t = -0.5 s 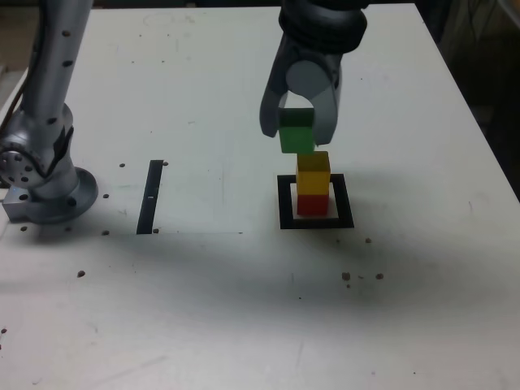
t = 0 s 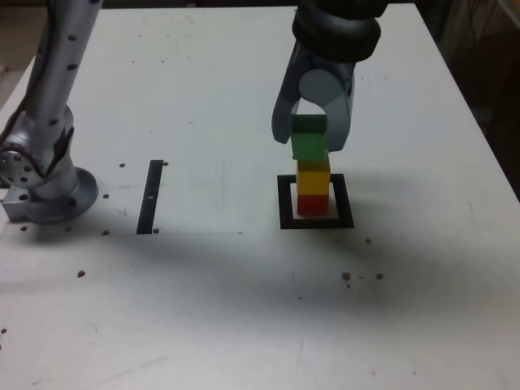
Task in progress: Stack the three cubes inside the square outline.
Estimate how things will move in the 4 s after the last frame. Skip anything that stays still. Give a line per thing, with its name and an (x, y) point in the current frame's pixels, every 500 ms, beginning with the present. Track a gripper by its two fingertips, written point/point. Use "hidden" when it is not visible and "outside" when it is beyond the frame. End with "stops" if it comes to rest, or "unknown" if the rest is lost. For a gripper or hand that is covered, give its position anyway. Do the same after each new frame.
green cube: (309, 137) (311, 144) (312, 151) stops
gripper: (320, 144)/(297, 137) (321, 148)/(298, 141) (366, 161)/(293, 137) (366, 161)/(292, 136) (347, 128)/(269, 107) (282, 117)/(203, 99) (227, 150)/(151, 135) (194, 179)/(122, 165) (185, 197)/(114, 185)

